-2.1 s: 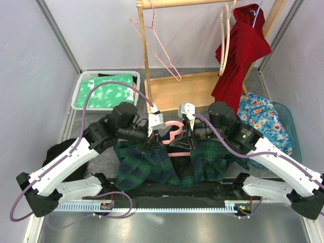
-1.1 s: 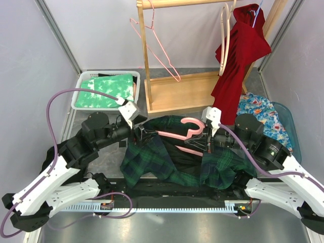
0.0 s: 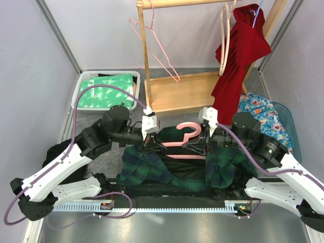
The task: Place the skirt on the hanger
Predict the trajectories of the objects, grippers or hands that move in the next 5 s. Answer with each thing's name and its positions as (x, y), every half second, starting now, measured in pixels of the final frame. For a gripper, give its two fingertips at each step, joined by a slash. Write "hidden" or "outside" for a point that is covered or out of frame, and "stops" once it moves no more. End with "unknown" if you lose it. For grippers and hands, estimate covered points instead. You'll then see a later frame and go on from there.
green plaid skirt: (186, 161) (180, 159) (175, 156) (170, 152) (168, 153) (168, 157) (166, 161) (168, 159) (177, 141) (181, 109) (192, 84)
thick pink plastic hanger: (186, 145) (178, 142) (177, 139) (175, 136) (175, 138) (175, 143) (174, 149) (175, 143) (187, 114) (191, 80) (198, 44)
robot's left gripper: (166, 147)/(166, 147) (161, 146)/(161, 146) (157, 145)/(157, 145) (152, 143)/(152, 143) (155, 142)/(155, 142) (155, 147)/(155, 147) (153, 152)/(153, 152) (152, 137)/(154, 152) (133, 107)/(150, 121) (127, 108)/(144, 122) (122, 109)/(139, 123)
robot's right gripper: (182, 145)/(184, 138) (199, 134)/(208, 122) (206, 134)/(218, 131) (217, 129)/(228, 129) (200, 125)/(211, 117) (183, 144)/(186, 136) (189, 155)/(191, 146) (192, 150)/(192, 150) (200, 127)/(200, 127) (199, 97)/(199, 97) (202, 68)/(202, 68)

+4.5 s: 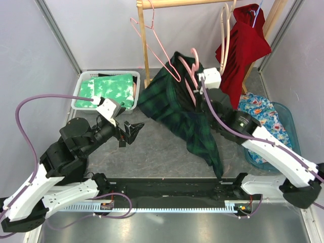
green plaid skirt: (181, 106) (193, 83) (195, 85) (195, 90) (199, 70) (190, 59) (186, 61) (190, 70) (187, 65) (187, 67) (188, 69)
thick pink plastic hanger: (191, 77) (198, 42) (197, 48) (197, 56) (206, 34) (197, 24) (192, 24) (194, 27) stops
robot's left gripper: (127, 108)/(144, 122) (122, 109)/(139, 123) (120, 110)/(137, 124) (120, 110)/(137, 124) (119, 110)/(136, 124) (119, 110)/(136, 124) (119, 110)/(136, 124) (125, 112)/(143, 123) (132, 119)/(149, 128) (133, 122)/(149, 131) (134, 123)/(150, 132)
robot's right gripper: (199, 94)/(199, 94) (203, 67)/(203, 67) (200, 63)/(200, 63) (203, 79)/(203, 79) (211, 53)/(211, 53) (198, 40)/(198, 40) (193, 40)/(197, 39) (214, 32)/(238, 32) (239, 100)/(259, 108) (235, 112)/(251, 121) (232, 110)/(246, 117)

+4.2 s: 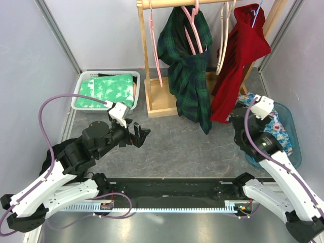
blue floral skirt: (264, 127) (264, 127) (264, 127) (264, 127) (264, 127) (256, 120) (232, 123) (206, 146) stops
robot's left gripper: (133, 120)/(150, 129) (133, 123)/(149, 132) (134, 124)/(150, 132) (134, 124)/(150, 132) (134, 124)/(150, 132) (137, 124)/(152, 133) (138, 125)/(152, 135) (158, 145)/(169, 154) (172, 147)/(183, 154) (183, 147)/(185, 149) (184, 146)/(184, 146)
robot's right gripper: (236, 113)/(254, 122) (235, 111)/(249, 118) (231, 113)/(245, 119) (240, 109)/(248, 112) (252, 105)/(252, 105) (278, 83)/(278, 83) (259, 70)/(259, 70) (221, 117)/(221, 117) (219, 122)/(219, 122) (219, 123)/(219, 123) (221, 122)/(221, 122)

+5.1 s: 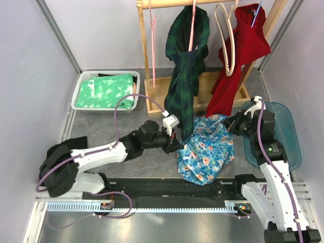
blue floral skirt: (206, 148) (210, 137) (215, 126) (218, 129) (202, 148) (191, 154) (186, 157) stops
robot's left gripper: (184, 147)/(184, 147) (173, 146)/(173, 146) (173, 140)/(173, 140) (189, 158)/(189, 158) (172, 172)/(172, 172) (161, 167)/(161, 167) (149, 146)/(161, 151) (142, 125)/(157, 128) (130, 89)/(146, 89) (143, 69)/(158, 69) (155, 69)/(155, 69)
robot's right gripper: (222, 121)/(222, 121) (236, 93)/(236, 93) (243, 79)/(243, 79) (236, 78)/(236, 78) (184, 113)/(184, 113) (168, 112)/(169, 112) (171, 113)/(178, 113) (189, 128)/(199, 126) (191, 125)/(202, 120) (195, 123)/(206, 117) (199, 122)/(210, 117)

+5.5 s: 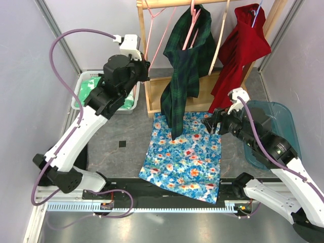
thin pink wire hanger: (152, 36) (141, 76) (134, 103) (132, 111) (133, 111) (148, 110) (161, 125) (163, 139) (157, 152) (151, 165) (148, 172)
robot's left gripper: (149, 63)/(149, 63) (131, 105)/(131, 105) (131, 130)/(131, 130) (131, 131)/(131, 131) (133, 132)/(133, 132) (127, 129)/(138, 130) (129, 128)/(140, 130) (136, 139)/(146, 141) (140, 151)/(148, 152) (137, 167)/(144, 166) (136, 171)/(144, 171)
robot's right gripper: (202, 119)/(215, 115) (192, 104)/(209, 97) (141, 119)/(159, 109) (123, 97)/(139, 93) (135, 99)/(140, 99) (146, 100)/(146, 100) (153, 114)/(153, 114) (162, 134)/(162, 134) (153, 155)/(153, 155) (151, 162)/(151, 162) (151, 164)/(151, 164)

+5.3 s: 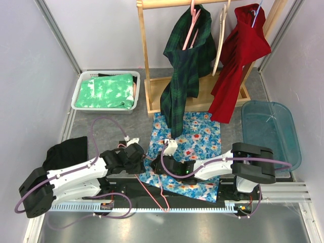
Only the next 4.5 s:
blue floral skirt: (184, 158) (185, 158) (185, 157) (184, 157) (183, 157) (185, 157) (182, 157) (179, 157) stops
thin pink wire hanger: (147, 173) (150, 171) (155, 165) (159, 157) (163, 156) (163, 156) (166, 153) (170, 149) (177, 149) (181, 150)
robot's left gripper: (141, 171)/(145, 170) (146, 167)/(146, 167) (146, 164)/(146, 164) (141, 166)/(149, 166) (144, 152)/(156, 150) (151, 152)/(151, 152) (150, 152)/(150, 152) (144, 159)/(144, 159) (141, 161)/(141, 161) (141, 161)/(141, 161)
robot's right gripper: (151, 163)/(151, 163) (153, 162)/(153, 162) (157, 154)/(157, 154) (163, 148)/(163, 148) (166, 148)/(166, 148) (167, 148)/(167, 148) (169, 147)/(169, 147) (172, 141)/(172, 141) (178, 142)/(178, 142) (184, 143)/(184, 143)

